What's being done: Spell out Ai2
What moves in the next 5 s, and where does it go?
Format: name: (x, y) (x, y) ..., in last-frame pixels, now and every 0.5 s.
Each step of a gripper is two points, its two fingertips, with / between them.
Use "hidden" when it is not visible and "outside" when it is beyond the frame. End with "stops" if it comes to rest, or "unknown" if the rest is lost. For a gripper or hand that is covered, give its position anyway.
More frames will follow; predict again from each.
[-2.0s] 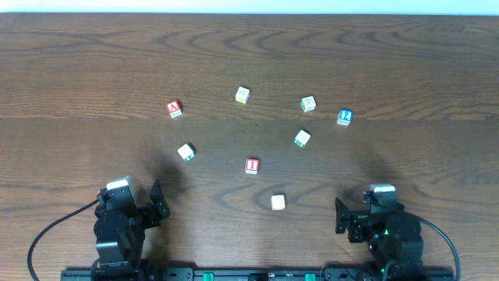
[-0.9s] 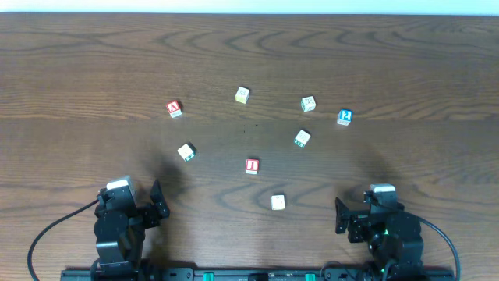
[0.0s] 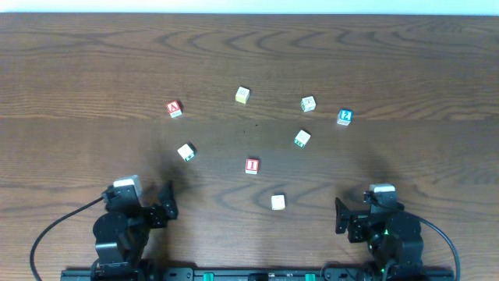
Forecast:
robot's left gripper: (134, 187)/(169, 182) (167, 173)/(197, 179) (214, 155)/(247, 169) (237, 153)/(267, 168) (239, 159)/(269, 174) (242, 165)/(264, 171) (247, 168)/(259, 170) (248, 168)/(258, 170) (259, 105)/(269, 107) (257, 109)/(266, 110) (256, 118)/(266, 118)

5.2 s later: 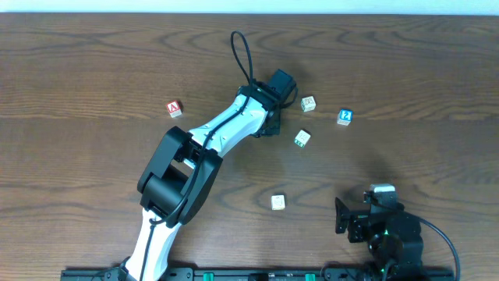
robot's left gripper: (253, 126)/(262, 127) (253, 126)/(262, 126) (251, 123)/(260, 123) (251, 124)/(260, 124) (247, 124)/(264, 125) (246, 123)/(265, 126) (213, 62)/(247, 63) (157, 101)/(185, 92) (167, 111)/(192, 101) (162, 110)/(181, 101) (166, 114)/(186, 106)

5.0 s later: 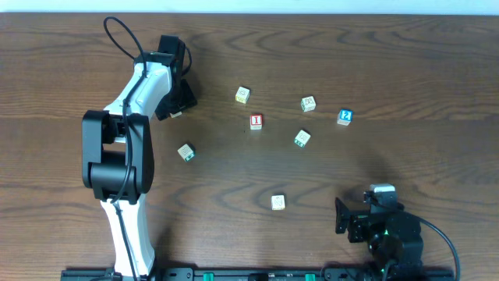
robot's left gripper: (166, 114)/(186, 106) (169, 113)/(182, 107) (171, 112)/(180, 108) (178, 104)/(187, 101) (219, 125)/(229, 124) (230, 124)/(239, 124) (232, 129)/(241, 129) (234, 125)/(243, 125) stops

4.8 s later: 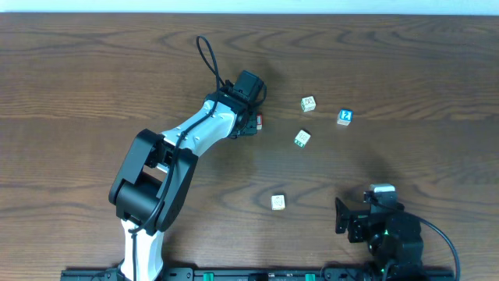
robot's left gripper: (233, 126)/(246, 126) (234, 121)/(248, 121) (232, 115)/(247, 115) (233, 94)/(250, 95) (205, 76)/(227, 77) (181, 119)/(205, 121) (185, 111)/(215, 114) (189, 96)/(223, 100) (170, 75)/(205, 75) stops
robot's right gripper: (338, 200)/(376, 196) (338, 200)/(376, 196) (338, 200)/(376, 196) (338, 200)/(376, 196) (338, 200)/(376, 196) (332, 177)/(366, 173) (320, 180)/(329, 182) (325, 138)/(348, 156) (342, 94)/(372, 109) (338, 107)/(365, 117) (333, 114)/(358, 121)

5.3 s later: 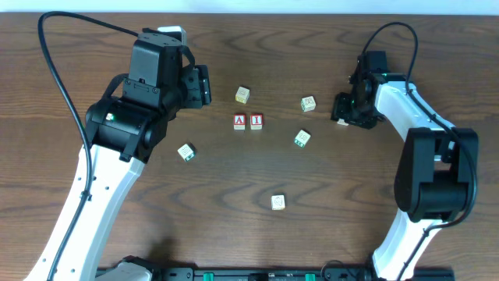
blue number 2 block: (345, 117) (345, 117) (345, 118) (332, 94) hidden hidden hidden hidden hidden hidden hidden
robot's left gripper: (169, 75)/(204, 74) (168, 75)/(204, 74) (168, 75)/(204, 74) (157, 75)/(193, 74) (139, 88)/(172, 84) stops
robot's right gripper: (334, 116)/(353, 121) (338, 117)/(350, 121) (340, 118)/(349, 120) (326, 95)/(336, 96) (272, 111)/(281, 110) (273, 116)/(281, 116) (271, 120)/(279, 120) (268, 121)/(277, 120) stops

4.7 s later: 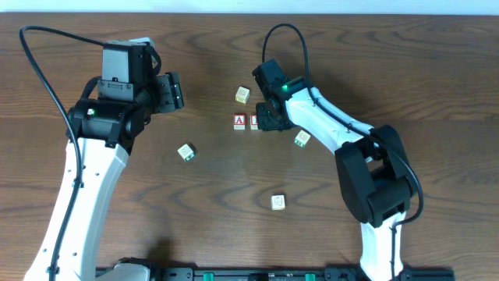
robot's left gripper: (142, 88)/(176, 84) (142, 88)/(176, 84) (142, 88)/(176, 84) (142, 88)/(176, 84) (142, 88)/(176, 84) (184, 102)/(186, 102) (220, 119)/(220, 119) (223, 122)/(223, 122) (225, 123)/(226, 123) (230, 124)/(231, 124) (234, 125)/(234, 124)
robot's right gripper: (268, 124)/(277, 123) (268, 124)/(277, 124) (267, 123)/(279, 122) (266, 118)/(279, 117) (264, 109)/(278, 109) (294, 94)/(294, 94) (304, 103)/(304, 103) (291, 117)/(291, 117) (285, 117)/(285, 117) (281, 119)/(281, 119) (278, 120)/(278, 120)

